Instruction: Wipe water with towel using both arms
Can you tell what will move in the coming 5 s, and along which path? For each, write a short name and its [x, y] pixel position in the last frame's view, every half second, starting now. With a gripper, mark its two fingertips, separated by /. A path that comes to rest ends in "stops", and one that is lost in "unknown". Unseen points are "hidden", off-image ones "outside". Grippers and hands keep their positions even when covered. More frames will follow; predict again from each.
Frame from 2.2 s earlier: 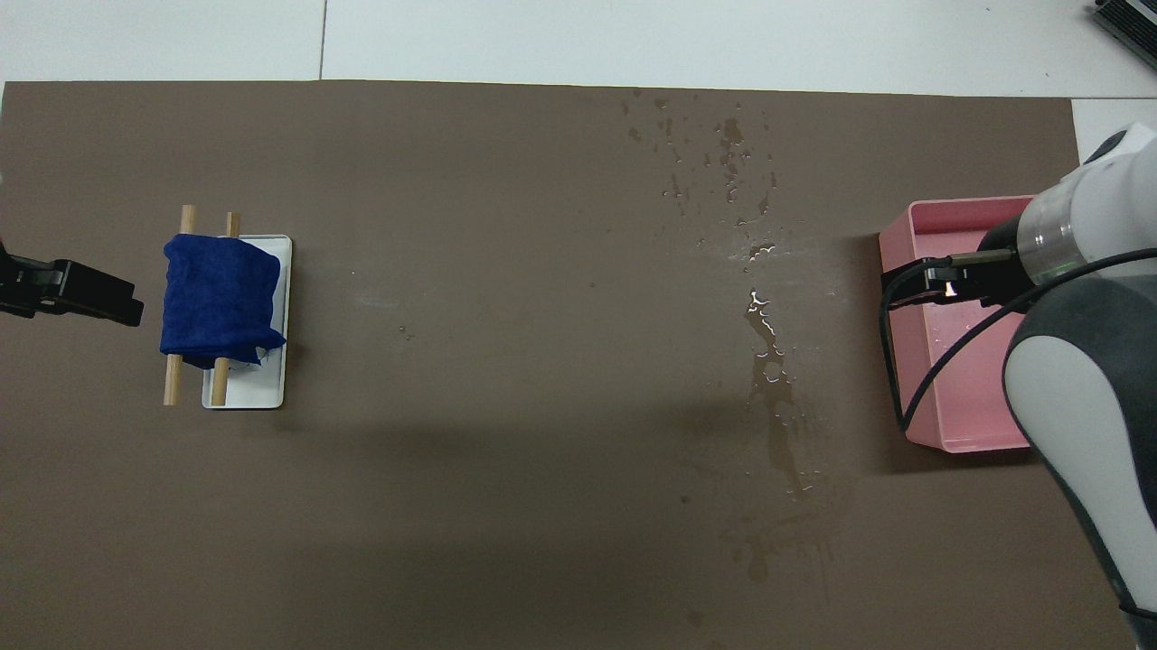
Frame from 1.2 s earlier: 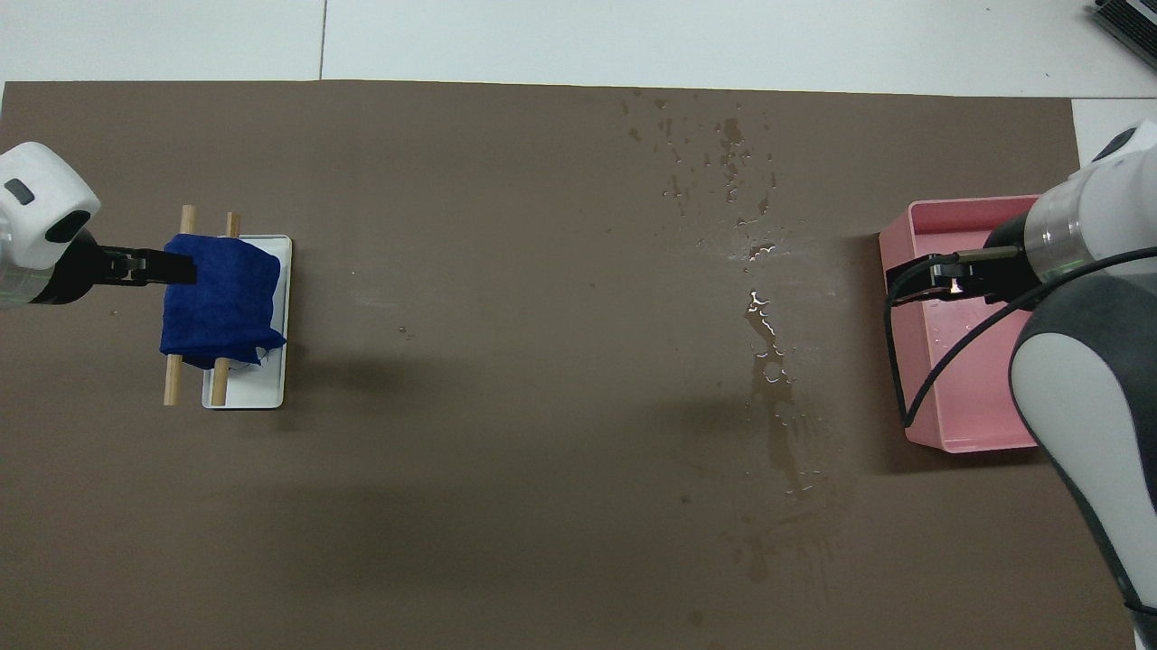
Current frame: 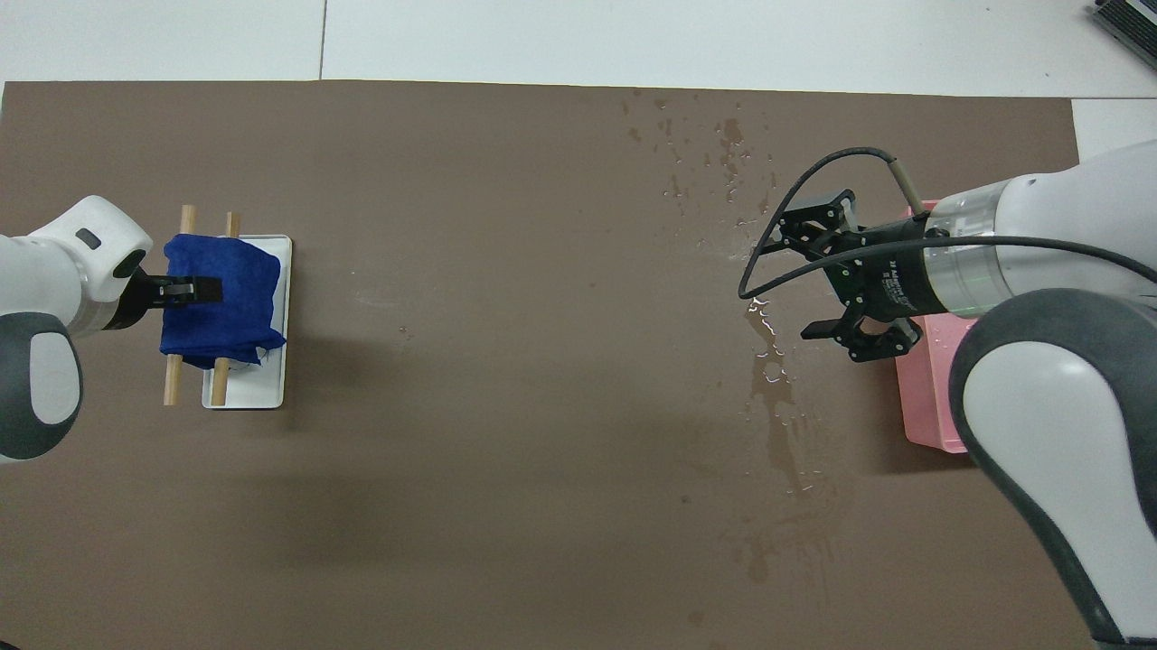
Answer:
blue towel: [221, 300] [222, 300] [221, 300] [221, 300] [221, 298] [221, 298] [221, 297] [218, 294] [280, 286] [378, 276] [446, 298]
robot's left gripper: [213, 289]/[154, 294] [187, 287]/[168, 289] [187, 287]/[168, 289] [195, 286]/[159, 289] [185, 285]/[168, 287] [186, 285]/[168, 287] [196, 281]/[155, 284] [175, 272]/[168, 273] [196, 264]/[192, 267] [313, 253]/[312, 259] [443, 280]/[443, 287]
robot's right gripper: [800, 329]/[759, 252] [702, 349]/[682, 263] [629, 378]/[617, 292] [599, 388]/[591, 305] [598, 390]/[589, 307] [598, 390]/[589, 307] [598, 390]/[589, 307] [598, 390]/[589, 307] [598, 391]/[589, 308] [592, 394]/[583, 313] [573, 397]/[566, 317]

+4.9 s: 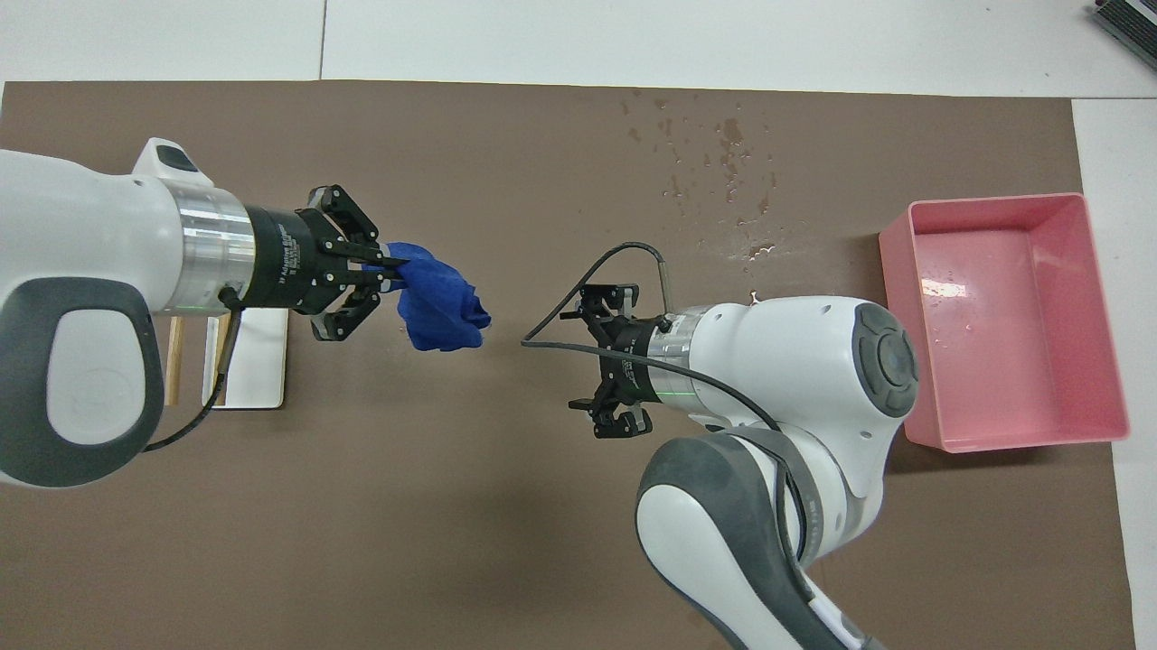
blue towel: [434, 298] [477, 302] [544, 369] [544, 355] [544, 359] [557, 397] [618, 454] [689, 477] [793, 474] [821, 467] [805, 474]
robot's left gripper: [412, 267]/[412, 273] [483, 316]/[484, 322] [527, 342]/[527, 348] [531, 331]/[532, 337] [534, 329]/[535, 335] [518, 288]/[513, 344] [426, 237]/[380, 306] [340, 266]/[253, 279] [236, 296]/[139, 294] [201, 318]/[102, 321] [168, 319]/[69, 320]
robot's right gripper: [575, 400]/[567, 320] [562, 393]/[556, 314] [559, 384]/[556, 304] [556, 375]/[552, 312] [550, 351]/[549, 339] [565, 400]/[560, 390] [645, 445]/[635, 441] [728, 484]/[718, 484] [811, 469]/[801, 472] [840, 472]/[830, 475] [813, 478]/[804, 480]

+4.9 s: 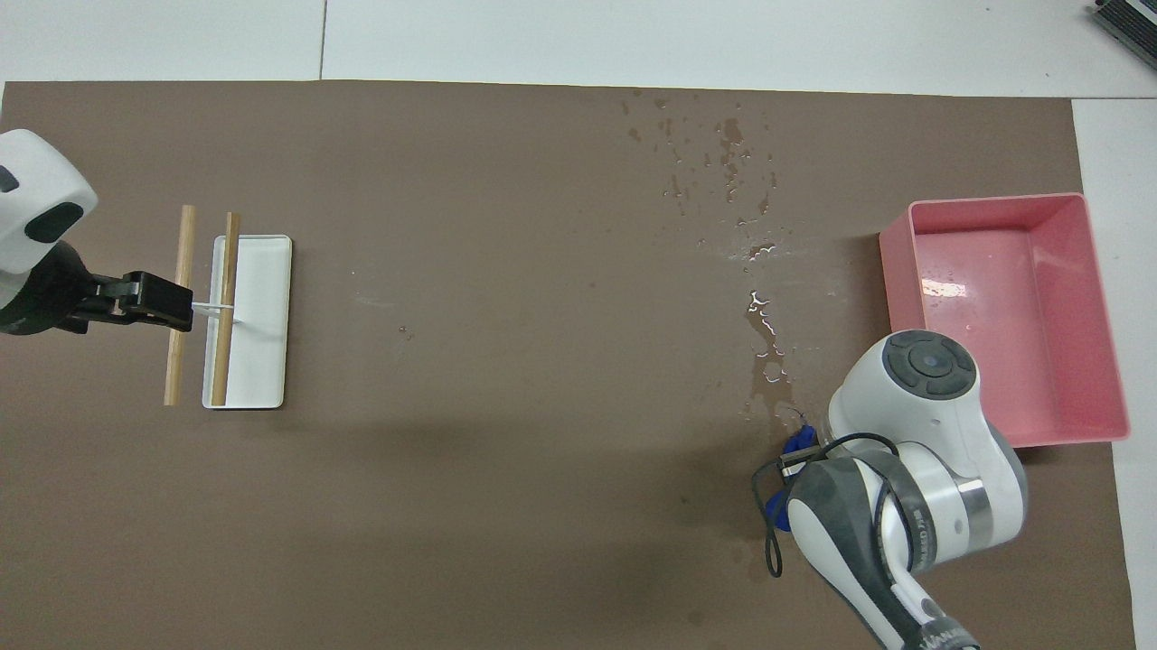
blue towel: [808, 478] [790, 448] [783, 419] [783, 340] [770, 315] [758, 325] [773, 372] [761, 416] [734, 407] [743, 361] [783, 331]
robot's left gripper: [180, 318]/[81, 320] [152, 333]/[50, 328] [148, 339]/[46, 334] stops
robot's right gripper: [818, 481]/[809, 483] [795, 445]/[786, 447] [786, 388]/[777, 390] [784, 331]/[775, 332] [770, 294]/[762, 295] [761, 337]/[753, 338] [784, 386]/[775, 387] [761, 415]/[753, 413] [712, 390]/[705, 386] [761, 341]/[753, 339] [796, 309]/[788, 310]

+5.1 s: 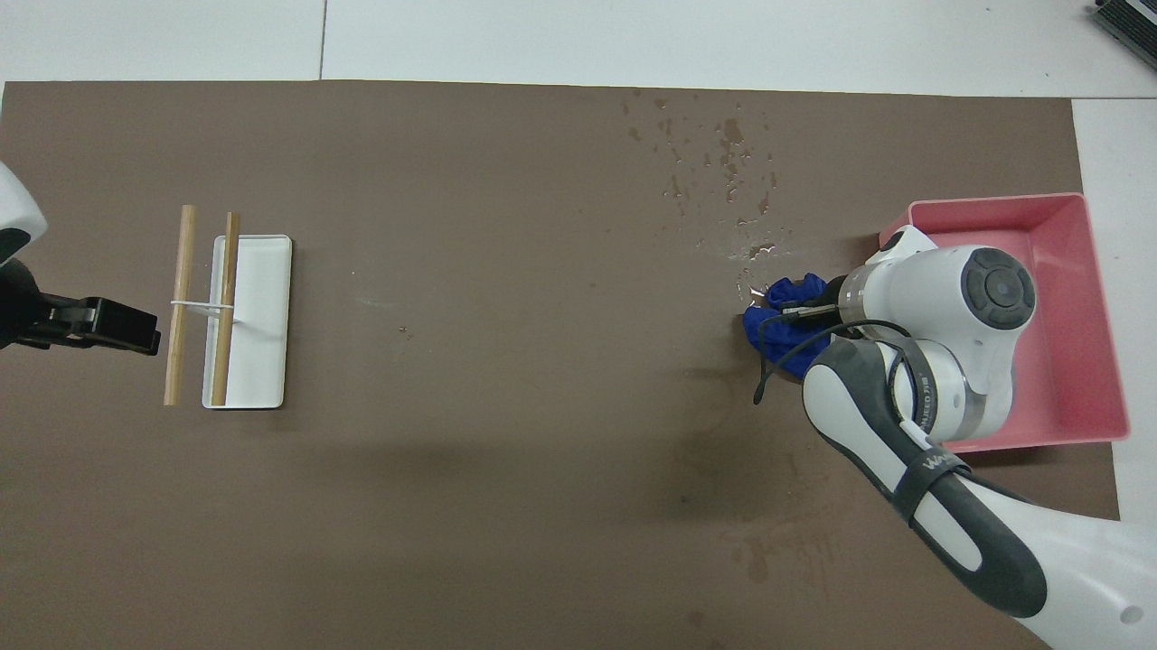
blue towel: [788, 327] [736, 312] [695, 305] [742, 278] [783, 265] [763, 267] [690, 280] [654, 290] [680, 293] [780, 306] [945, 336]
robot's right gripper: [794, 308]/[785, 308] [718, 306]/[710, 304] [684, 283]/[677, 278] [755, 261]/[746, 261] [791, 249]/[783, 253] [765, 256]/[756, 256] [683, 271]/[676, 268] [635, 261]/[629, 255] [671, 268]/[664, 264] [787, 290]/[777, 289] [971, 332]/[959, 334]

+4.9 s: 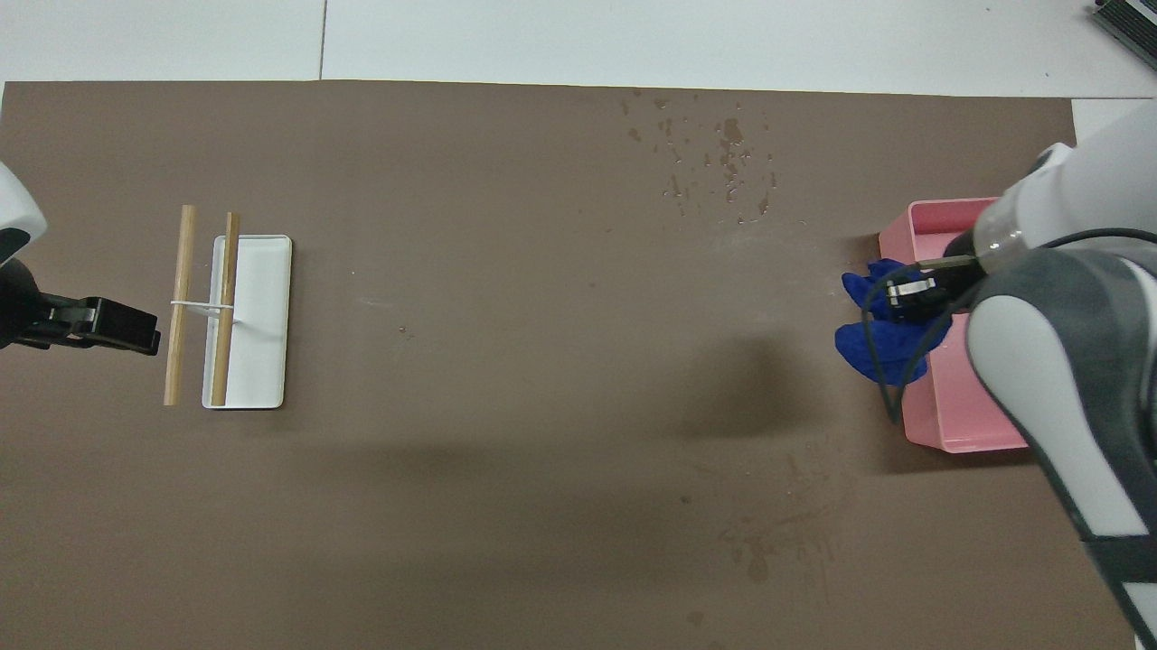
blue towel: [891, 325] [1074, 362] [1066, 335] [976, 347] [955, 352] stops
robot's right gripper: [901, 315]/[889, 316] [1106, 355]/[1094, 358] [1086, 323]/[1075, 328] [1094, 320]/[1049, 339] [1142, 315]/[1064, 347] outside/[1122, 371] outside/[1134, 399] outside/[1062, 394] [1149, 317]/[1049, 350] [1045, 272]/[952, 302] [1040, 288]/[946, 315]

